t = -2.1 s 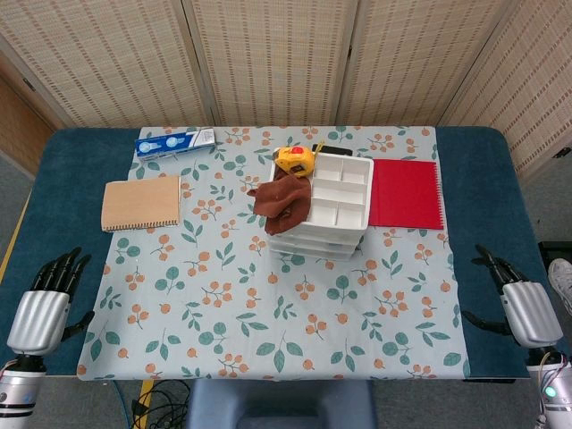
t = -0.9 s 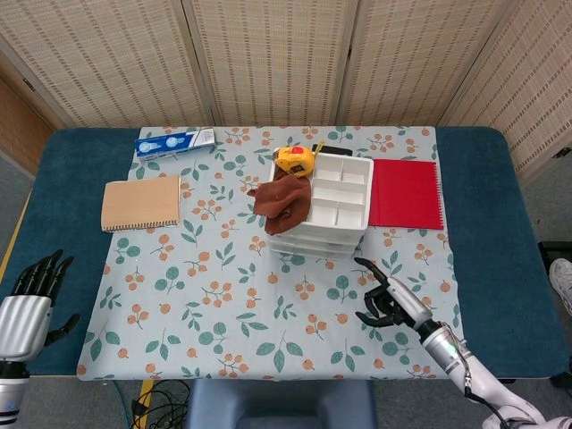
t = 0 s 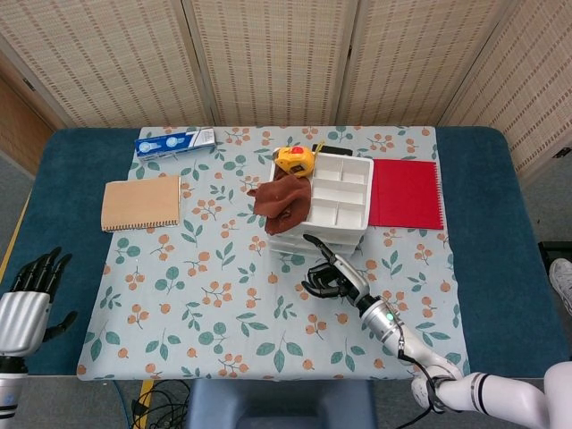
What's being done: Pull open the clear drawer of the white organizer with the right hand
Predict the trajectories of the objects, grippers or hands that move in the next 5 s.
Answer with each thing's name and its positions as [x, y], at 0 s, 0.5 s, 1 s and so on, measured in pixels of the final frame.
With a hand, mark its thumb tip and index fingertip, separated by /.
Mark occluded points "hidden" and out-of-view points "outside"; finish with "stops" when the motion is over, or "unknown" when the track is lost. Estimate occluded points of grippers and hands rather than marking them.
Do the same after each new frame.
clear drawer: [318, 208] [318, 208] [316, 210] [316, 219] [314, 233] [314, 238] [314, 238] [314, 241] [315, 259] [316, 270] [316, 271]
yellow tape measure: [295, 160] [295, 160] [293, 161] [293, 164] [289, 176] stops
brown cloth: [282, 202] [282, 202] [281, 203] [281, 206] [281, 220] stops
red-tipped wooden stick: hidden hidden hidden hidden hidden hidden hidden hidden [296, 260] [300, 275] [303, 281]
yellow packet: hidden hidden hidden hidden [328, 243] [329, 248] [329, 248] [328, 251] [329, 266] [332, 276] [333, 278]
black round cap: hidden hidden hidden hidden hidden [313, 248] [313, 248] [313, 251] [313, 267] [315, 279] [316, 283]
silver metal chain: hidden hidden hidden hidden [291, 255] [290, 262] [290, 262] [290, 265] [291, 284] [292, 293] [292, 294]
right robot hand: [302, 282]/[304, 236] [300, 278]/[301, 235] [302, 274]/[295, 236] [306, 282]/[295, 245] [312, 301]/[298, 264] [325, 316]/[308, 273] [341, 303]/[323, 260] [344, 295]/[327, 265] [347, 310]/[329, 285] [354, 322]/[336, 278] [342, 312]/[326, 273]

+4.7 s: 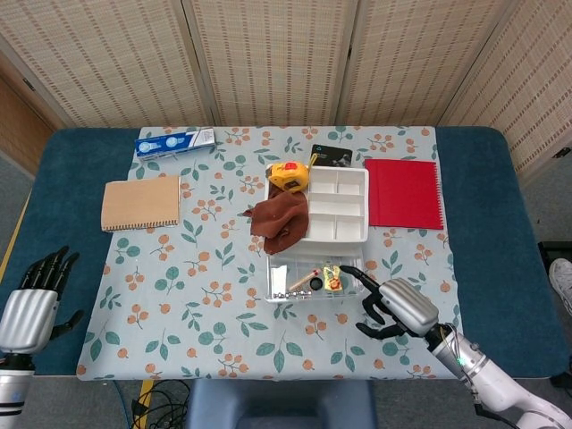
red-tipped wooden stick: [303, 281] [303, 281] [303, 281] [303, 281] hidden hidden hidden hidden hidden hidden [323, 274]
right robot hand: [357, 324]/[341, 267] [332, 303]/[316, 277] [312, 293]/[296, 273] [300, 288]/[282, 271] [298, 287]/[281, 273] [298, 286]/[282, 275] [298, 287]/[286, 276] [299, 287]/[290, 277] [297, 285]/[287, 276] [296, 282]/[286, 273] [318, 280]/[311, 275]

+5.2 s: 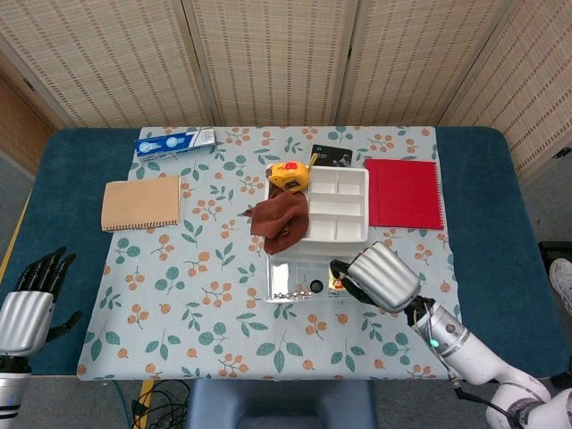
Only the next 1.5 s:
red-tipped wooden stick: [349, 273] [400, 274] [382, 294] [368, 301]
right robot hand: [343, 282]/[337, 276] [392, 282]/[388, 277] [376, 297]/[372, 292] [397, 304]/[384, 273]

